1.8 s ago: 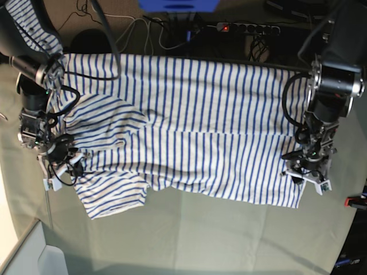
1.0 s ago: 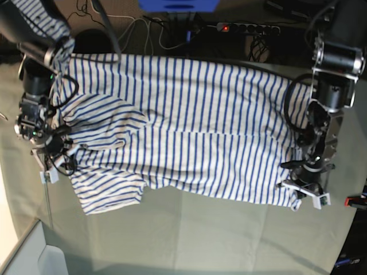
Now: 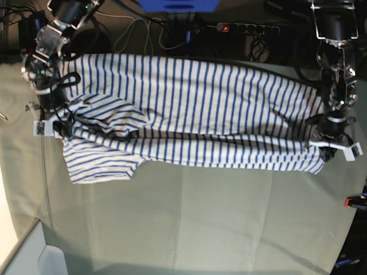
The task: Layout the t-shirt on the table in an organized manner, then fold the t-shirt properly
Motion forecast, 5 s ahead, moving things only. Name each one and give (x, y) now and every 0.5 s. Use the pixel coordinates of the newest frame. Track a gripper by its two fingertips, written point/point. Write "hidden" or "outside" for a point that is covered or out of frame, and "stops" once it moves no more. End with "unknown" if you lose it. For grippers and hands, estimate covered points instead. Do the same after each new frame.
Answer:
blue and white striped t-shirt: (180, 117) (177, 108) (177, 108) (177, 109) (177, 109) (177, 109) (177, 109) (177, 109) (178, 119) (180, 133) (181, 122)
robot's left gripper: (326, 158)/(326, 159) (329, 146)/(319, 152) (341, 168)/(327, 180) (312, 164)/(297, 173) (306, 166)/(304, 167) (306, 166)/(304, 167) (306, 165)/(305, 165) (307, 164)/(306, 165) (308, 175)/(306, 176) (311, 223)/(310, 224) (309, 193)/(307, 193)
robot's right gripper: (68, 134)/(66, 134) (73, 121)/(66, 122) (67, 136)/(52, 139) (59, 161)/(44, 163) (85, 167)/(72, 168) (87, 166)/(76, 166) (72, 166)/(60, 165) (82, 166)/(70, 164) (71, 179)/(71, 179) (49, 215)/(48, 215) (56, 166)/(55, 166)

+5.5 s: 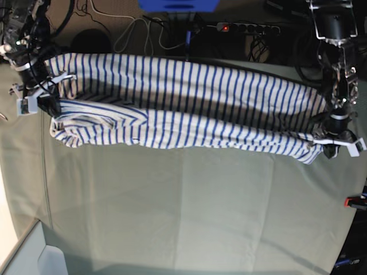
blue and white striped t-shirt: (181, 105) (180, 104) (179, 103) (179, 102) (178, 102) (178, 102) (178, 101) (177, 102) (165, 101) (154, 99) (147, 99)
robot's left gripper: (331, 156)/(329, 157) (321, 129)/(320, 129) (325, 123)/(324, 123) (326, 121)/(325, 122) (336, 110)/(319, 122) (325, 119)/(307, 131) (318, 121)/(313, 125) (313, 134)/(311, 135) (278, 136)/(276, 137) (187, 129)/(185, 128) (164, 126)/(161, 125)
robot's right gripper: (57, 114)/(56, 114) (64, 92)/(63, 92) (64, 81)/(63, 81) (63, 72)/(62, 73) (64, 72)/(51, 73) (84, 85)/(70, 88) (93, 80)/(78, 82) (93, 82)/(79, 85) stops

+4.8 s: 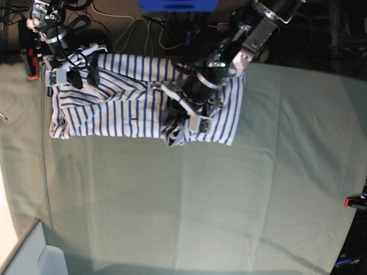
blue and white striped t-shirt: (147, 99) (146, 99) (146, 99) (145, 99) (145, 98) (144, 98) (145, 98) (146, 100) (151, 102) (165, 102) (179, 104)
robot's left gripper: (168, 122)/(166, 122) (159, 120)/(145, 116) (150, 127)/(132, 120) (180, 129)/(163, 128) (153, 115)/(136, 111) (152, 121)/(135, 115) (192, 144)/(175, 142) (284, 142)/(270, 148) (294, 136)/(281, 143) (304, 135)/(291, 142) (321, 123)/(308, 130)
robot's right gripper: (96, 83)/(82, 84) (75, 104)/(60, 106) (60, 118)/(46, 118) (63, 112)/(43, 110) (66, 109)/(45, 107) (77, 111)/(57, 110) (79, 104)/(60, 103) (70, 106)/(67, 105) (68, 118)/(65, 118) (138, 112)/(135, 113) (191, 131)/(188, 132)

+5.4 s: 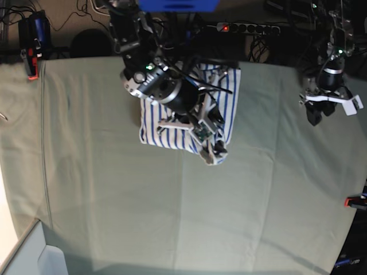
blue and white striped t-shirt: (190, 107) (190, 106) (190, 105) (190, 105) (190, 105) (190, 105) (191, 104) (192, 104) (192, 104) (192, 104) (175, 118)
robot's left gripper: (326, 114)/(314, 122) (326, 112)/(314, 119) (325, 114)/(313, 122) (313, 114)/(300, 121) (325, 114)/(313, 122) (326, 115)/(314, 122) (326, 114)/(314, 122) (324, 114)/(312, 122) (256, 106)/(228, 116) (229, 106)/(205, 111) (210, 130)/(206, 130)
robot's right gripper: (218, 121)/(215, 123) (221, 118)/(219, 120) (228, 122)/(206, 138) (172, 107)/(155, 114) (224, 85)/(223, 85) (200, 94)/(199, 95) (227, 72)/(227, 73) (199, 91)/(198, 91) (145, 109)/(137, 114) (141, 107)/(124, 115) (135, 114)/(118, 122)

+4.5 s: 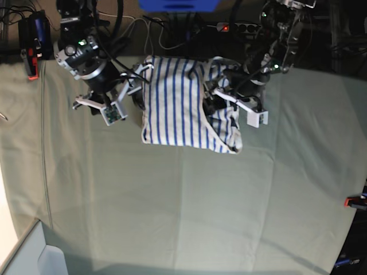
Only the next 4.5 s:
blue and white striped t-shirt: (192, 104) (175, 118) (159, 132) (157, 143) (158, 146) stops
robot's left gripper: (229, 106)/(205, 111) (210, 130)/(206, 130) (168, 160)/(165, 156) (152, 161)/(150, 157) (159, 172)/(153, 158) (167, 224)/(154, 200) (334, 136)/(310, 132) (354, 77)/(332, 76) (313, 22)/(302, 22) (248, 16)/(248, 16)
robot's right gripper: (141, 107)/(124, 115) (135, 114)/(118, 122) (118, 120)/(100, 125) (102, 119)/(85, 123) (103, 121)/(85, 125) (103, 121)/(85, 126) (122, 134)/(121, 134) (121, 112)/(120, 112) (75, 67)/(74, 67) (115, 7)/(114, 7)

